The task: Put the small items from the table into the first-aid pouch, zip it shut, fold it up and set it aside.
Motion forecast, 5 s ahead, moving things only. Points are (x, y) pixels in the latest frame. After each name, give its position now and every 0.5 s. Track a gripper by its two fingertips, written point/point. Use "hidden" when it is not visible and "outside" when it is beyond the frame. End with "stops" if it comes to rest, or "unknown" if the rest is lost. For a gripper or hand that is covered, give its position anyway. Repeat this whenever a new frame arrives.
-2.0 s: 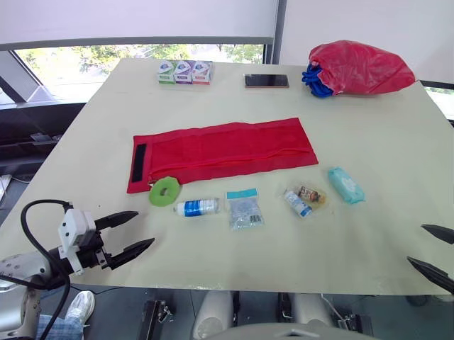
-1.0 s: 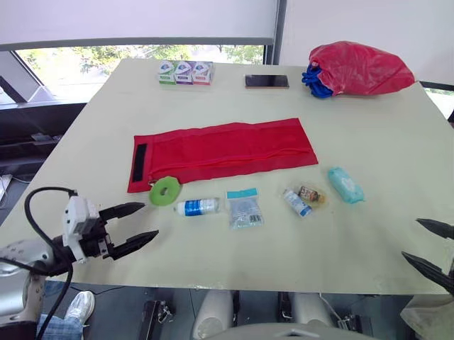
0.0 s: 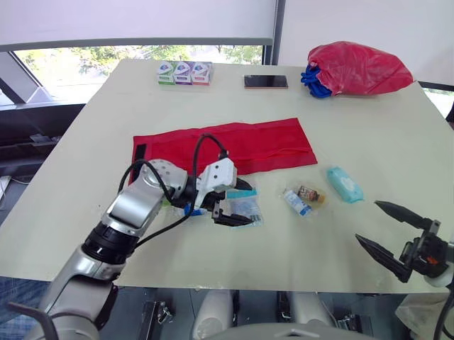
clear packet with teal header: (245, 209) (245, 208) (245, 208) (248, 208) (259, 215) (259, 215) (262, 215) (256, 207) (262, 209) (267, 171) (289, 157)
left gripper: (253, 188)/(253, 221) (232, 206)/(248, 227) (228, 211)/(247, 228) (233, 205)/(251, 218) (245, 209)/(246, 211) (245, 206)/(245, 208) (245, 204)/(265, 218) (248, 203)/(252, 208) (250, 198)/(251, 200) (266, 166)/(267, 169) (284, 147)/(285, 149)
right gripper: (374, 202)/(355, 234) (374, 200)/(355, 233) (373, 193)/(355, 226) (372, 190)/(353, 224) (361, 195)/(348, 237) (358, 191)/(345, 233) (358, 191)/(345, 232) (358, 194)/(344, 234) (357, 193)/(343, 234) (336, 171)/(317, 199) (304, 171)/(290, 188)

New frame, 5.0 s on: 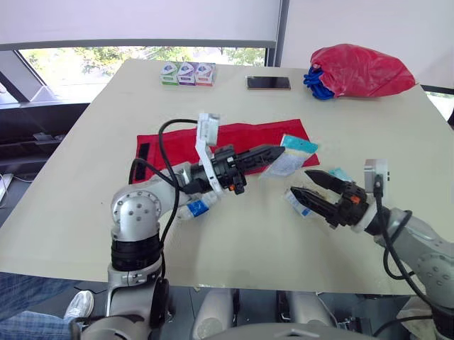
red first-aid pouch with green zipper ring: (221, 153) (221, 153) (221, 153) (221, 153) (221, 153) (221, 153) (222, 152) (228, 151) (259, 150) (299, 152) (317, 152)
clear packet with teal header: (289, 157) (295, 152) (300, 158) (305, 164) (310, 170) (327, 176) (330, 179) (331, 179) (330, 177) (316, 175) (284, 174)
white bandage roll with blue label: (199, 206) (199, 206) (199, 206) (199, 206) (199, 206) (199, 206) (199, 206) (200, 206) (204, 209) (208, 213) (209, 210)
teal wipes pack: (346, 186) (346, 186) (346, 186) (346, 186) (346, 186) (346, 186) (346, 186) (346, 186) (346, 186) (349, 186) (356, 188)
left gripper: (284, 147)/(285, 149) (286, 136)/(287, 138) (272, 140)/(276, 144) (258, 144)/(265, 149) (245, 148)/(254, 154) (173, 156)/(195, 170) (161, 161)/(175, 170) (169, 161)/(172, 164) (201, 159)/(203, 161) (245, 161)/(247, 163) (264, 158)/(265, 160)
right gripper: (304, 171)/(290, 188) (297, 162)/(281, 178) (298, 169)/(287, 180) (299, 175)/(292, 182) (301, 181)/(298, 183) (316, 189)/(313, 191) (319, 192)/(317, 193) (319, 190)/(317, 192) (319, 187)/(317, 189) (305, 182)/(303, 184) (275, 176)/(272, 178)

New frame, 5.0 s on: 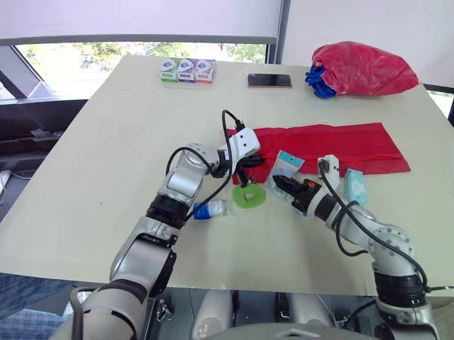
red first-aid pouch with green zipper ring: (317, 152) (315, 147) (306, 148) (308, 149) (308, 149) (306, 150) (304, 150) (306, 149) (309, 148) (313, 147) (314, 147)
clear packet with teal header: (284, 174) (275, 167) (274, 161) (275, 161) (276, 162) (273, 163) (271, 163) (269, 161) (267, 157) (266, 153) (265, 152)
small blue and white packet: (298, 203) (293, 206) (289, 207) stops
left gripper: (264, 158)/(265, 160) (266, 159)/(267, 161) (261, 161)/(262, 163) (263, 165)/(265, 167) (264, 166)/(265, 169) (261, 167)/(262, 169) (259, 168)/(259, 170) (261, 167)/(261, 170) (266, 167)/(267, 169) (271, 166)/(272, 168) (272, 166)/(273, 169)
right gripper: (275, 176)/(272, 178) (267, 165)/(265, 167) (265, 159)/(263, 161) (267, 161)/(265, 164) (267, 162)/(265, 164) (264, 162)/(262, 164) (261, 163)/(259, 165) (260, 161)/(258, 163) (260, 158)/(258, 160) (261, 155)/(259, 157) (260, 154)/(258, 156)

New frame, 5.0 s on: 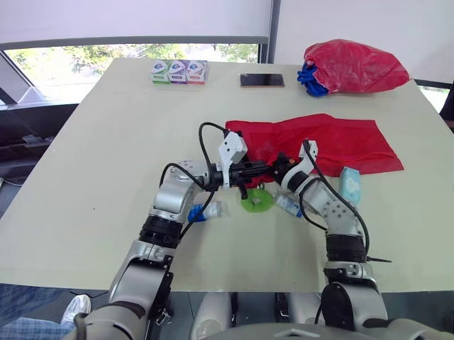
red first-aid pouch with green zipper ring: (314, 147) (319, 147) (321, 152) (318, 152) (311, 152) (297, 152) (282, 152) (277, 152) (277, 152) (274, 149) (264, 147)
clear packet with teal header: (265, 152) (269, 154) (268, 159) (263, 160) (254, 159) (240, 155) (225, 152) (220, 151) (220, 150) (217, 147) (208, 144)
white bandage roll with blue label: (204, 210) (204, 210) (204, 210) (204, 210) (202, 211) (195, 213) (189, 215) stops
small blue and white packet: (289, 205) (294, 208) (294, 209) (295, 207) (296, 205) (297, 205) stops
left gripper: (272, 166)/(273, 169) (272, 168)/(273, 170) (270, 161)/(272, 164) (265, 161)/(266, 164) (256, 157)/(258, 163) (240, 147)/(246, 161) (225, 137)/(234, 159) (243, 134)/(252, 160) (256, 141)/(262, 161) (258, 147)/(260, 150) (248, 144)/(251, 151)
right gripper: (260, 154)/(258, 156) (268, 157)/(261, 166) (268, 171)/(266, 173) (282, 168)/(280, 170) (303, 167)/(298, 173) (335, 168)/(322, 184) (367, 168)/(346, 195) (379, 168)/(354, 198) (379, 168)/(351, 198) (378, 166)/(349, 197) (369, 165)/(342, 198)

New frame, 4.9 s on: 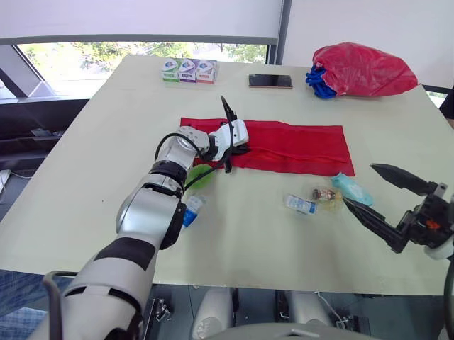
white bandage roll with blue label: (186, 216) (184, 216) (184, 216) (188, 215) (193, 211) (215, 195) (272, 186) (274, 186) (289, 188) (294, 186) (299, 184)
left gripper: (248, 147)/(250, 149) (247, 135)/(253, 158) (196, 169)/(208, 196) (184, 195)/(196, 217) (179, 212)/(189, 223) (204, 198)/(208, 204) (261, 183)/(264, 191) (263, 183)/(266, 192) (253, 160)/(257, 184) (251, 156)/(254, 170) (250, 152)/(252, 155)
right gripper: (370, 165)/(343, 198) (365, 164)/(339, 198) (336, 160)/(319, 198) (327, 161)/(313, 201) (323, 162)/(311, 203) (317, 165)/(304, 204) (284, 171)/(275, 208) (278, 184)/(275, 193) (292, 187)/(289, 194) (298, 186)/(295, 193) (304, 184)/(300, 191)

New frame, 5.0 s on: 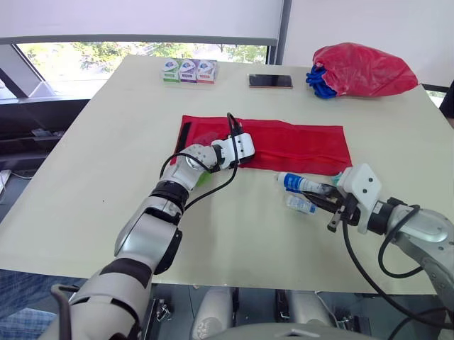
red first-aid pouch with green zipper ring: (263, 145) (271, 149) (279, 153) (282, 156) (281, 157) (281, 157) (281, 157) (280, 157) (276, 156) stops
white bandage roll with blue label: (299, 184) (293, 173) (286, 161) hidden hidden hidden hidden (265, 151) (262, 150) stops
left gripper: (250, 152)/(252, 155) (259, 151)/(261, 155) (267, 151)/(270, 154) (273, 150)/(275, 152) (274, 151)/(276, 154) (275, 152)/(277, 155) (276, 152)/(277, 154) (274, 152)/(275, 154) (268, 152)/(269, 154) stops
right gripper: (304, 184)/(300, 191) (296, 173)/(293, 179) (289, 162)/(286, 166) (275, 153)/(272, 157) (267, 151)/(263, 154) (276, 160)/(273, 163) (274, 160)/(272, 162) (277, 163)/(275, 165) (358, 188)/(346, 206) (378, 193)/(361, 219) (377, 192)/(358, 225)

